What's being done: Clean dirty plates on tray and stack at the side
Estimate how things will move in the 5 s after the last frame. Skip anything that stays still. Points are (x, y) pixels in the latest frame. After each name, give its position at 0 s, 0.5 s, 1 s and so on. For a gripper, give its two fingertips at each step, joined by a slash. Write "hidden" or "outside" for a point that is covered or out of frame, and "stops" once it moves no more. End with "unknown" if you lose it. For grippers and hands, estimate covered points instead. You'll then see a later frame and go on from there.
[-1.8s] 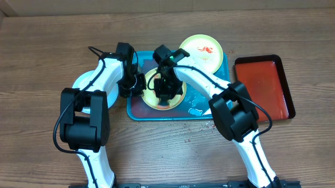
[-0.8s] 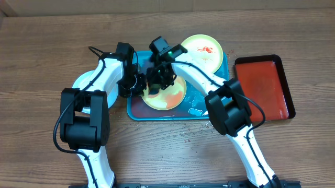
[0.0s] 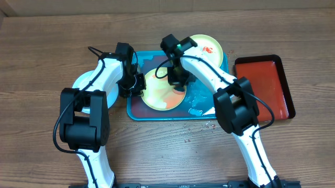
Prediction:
yellow plate with orange smears: (164, 89) (163, 88) (163, 87) (163, 87) (163, 87) (162, 87) (159, 88) (157, 84) (155, 77) (153, 66) (154, 70)
pink and dark green sponge: (179, 89) (175, 87) (171, 85) (167, 83) (160, 97) (181, 87) (196, 65) (231, 51) (238, 52) stops
robot's left gripper: (142, 95)/(142, 95) (142, 95)/(142, 95) (142, 95)/(142, 95) (142, 95)/(142, 95) (142, 95)/(142, 95) (142, 95)/(143, 95) (135, 89)/(135, 89) (137, 81)/(137, 81) (139, 72)/(139, 72) (142, 64)/(142, 64) (147, 71)/(148, 71)
robot's right gripper: (180, 84)/(180, 84) (156, 91)/(156, 91) (178, 97)/(178, 97) (165, 79)/(165, 79) (157, 100)/(157, 100) (184, 86)/(184, 86) (202, 53)/(202, 53) (237, 45)/(237, 45) (243, 46)/(243, 46) stops

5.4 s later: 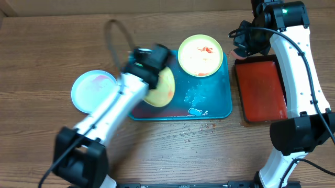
yellow plate with orange smears: (157, 85) (96, 82) (95, 89) stops
yellow plate with red stain: (200, 55) (200, 55) (200, 55) (200, 55) (200, 55) (200, 55) (195, 73) (171, 85) stops
pink and dark green sponge: (239, 53) (239, 53) (239, 53) (239, 54) (239, 55) (240, 55) (236, 54) (195, 69) (188, 84) (182, 87) (178, 91)
robot's left gripper: (131, 80)/(131, 80) (75, 95)/(75, 95) (76, 106)/(90, 94) (127, 56)/(150, 53) (170, 63)/(191, 59) (184, 72)/(190, 70) (171, 76)/(171, 76) (149, 85)/(149, 85) stops
robot's right gripper: (243, 48)/(243, 48) (243, 48)/(243, 48) (243, 48)/(243, 48) (243, 48)/(243, 48) (243, 50)/(243, 50) (243, 50)/(243, 50) (236, 50)/(236, 50) (196, 65)/(196, 65) (189, 79)/(189, 79) (184, 84)/(184, 84) (160, 98)/(160, 99)

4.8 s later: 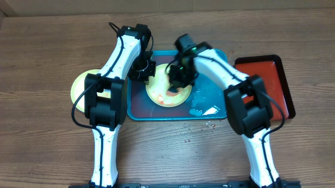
yellow plate with red stain: (169, 85) (170, 84) (172, 83) (172, 83) (172, 83) (172, 83) (172, 83) (172, 83) (172, 83) (173, 81) (171, 75)
pink and dark green sponge: (173, 91) (183, 91) (187, 89) (185, 91) (184, 91) (177, 83) (180, 90) (179, 85) (173, 87) (183, 88) (203, 75)
robot's left gripper: (148, 83)/(148, 83) (148, 83)/(148, 83) (150, 83)/(150, 83) (150, 83)/(150, 83) (150, 83)/(150, 83) (150, 83)/(150, 83) (150, 83)/(150, 83) (150, 83)/(150, 83) (150, 83)/(150, 83) (150, 82)/(150, 82) (151, 77)/(151, 77)
robot's right gripper: (171, 88)/(171, 88) (174, 97)/(174, 97) (187, 82)/(187, 82) (160, 87)/(160, 87) (189, 87)/(189, 87) (174, 75)/(174, 75) (177, 96)/(177, 96) (186, 76)/(186, 76) (164, 88)/(164, 88) (192, 85)/(193, 85) (196, 61)/(196, 61)

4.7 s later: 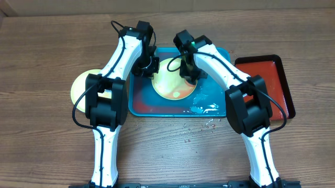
yellow plate with red stain: (174, 79) (168, 72) (162, 66) (159, 61) (160, 60) (153, 74) (135, 79) (115, 83) (95, 87) (95, 89) (94, 90)
pink and dark green sponge: (191, 81) (214, 69) (236, 57) (250, 50) (252, 51) (252, 51) (252, 51) (253, 51) (253, 50) (253, 52) (254, 53)
robot's left gripper: (152, 78)/(152, 78) (148, 71)/(149, 71) (137, 63)/(138, 63) (149, 56)/(149, 56) (152, 53)/(153, 53) (138, 63)/(138, 63) (91, 69)/(91, 69) (73, 89)/(74, 88) (68, 87)/(81, 82) (90, 57)/(102, 55) (104, 58)/(114, 57)
robot's right gripper: (195, 76)/(195, 76) (207, 48)/(207, 48) (246, 44)/(246, 44) (254, 45)/(254, 45) (254, 45)/(254, 46) (254, 46)/(254, 46) (254, 46)/(254, 46) (254, 46)/(254, 46) (255, 45)/(255, 45) (256, 48)/(256, 48) (256, 48)/(256, 48)

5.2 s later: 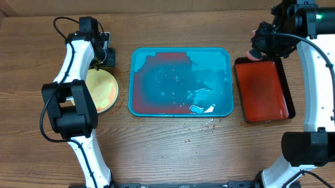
pink and dark green sponge: (254, 54) (262, 66) (269, 80) (260, 88) (258, 84) stops
robot's left gripper: (104, 64)/(114, 64) (96, 62)/(107, 62) (105, 42)/(121, 43) (114, 42)/(139, 45) stops
robot's right gripper: (256, 48)/(256, 48) (263, 51)/(263, 51) (271, 76)/(271, 76) (260, 84)/(266, 85) (278, 40)/(312, 47) (328, 32)/outside (331, 32)/outside outside (303, 62)/outside (267, 80)/(304, 75) (260, 95)/(295, 88)

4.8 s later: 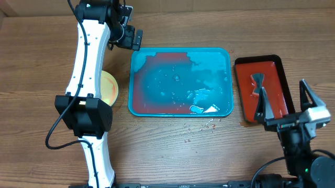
robot's left gripper: (114, 42)/(139, 45) (114, 42)/(139, 45) (114, 42)/(139, 45) (114, 42)/(139, 45) (114, 42)/(139, 45) (114, 42)/(139, 45) (114, 42)/(139, 45) (109, 23)/(136, 28) (101, 52)/(131, 58) (98, 87)/(128, 95) (93, 103)/(122, 108)
robot's right gripper: (262, 88)/(297, 82) (258, 103)/(293, 96) (250, 103)/(282, 96) (244, 104)/(273, 98) (239, 107)/(266, 103) stops

